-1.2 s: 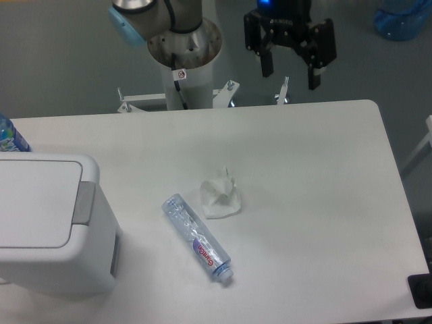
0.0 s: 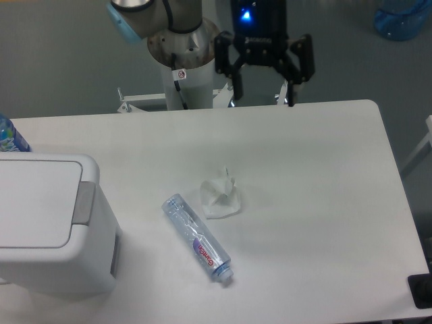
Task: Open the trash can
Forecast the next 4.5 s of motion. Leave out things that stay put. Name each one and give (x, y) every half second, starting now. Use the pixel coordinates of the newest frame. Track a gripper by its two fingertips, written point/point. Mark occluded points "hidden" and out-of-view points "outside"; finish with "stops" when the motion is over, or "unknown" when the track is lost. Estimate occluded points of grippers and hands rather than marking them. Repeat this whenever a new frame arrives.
black two-finger gripper: (238, 99)/(291, 106) (186, 130)/(241, 136) (132, 168)/(189, 173) (100, 191)/(158, 196) (94, 197)/(152, 202) (87, 204)/(146, 208) (85, 206)/(143, 210) stops

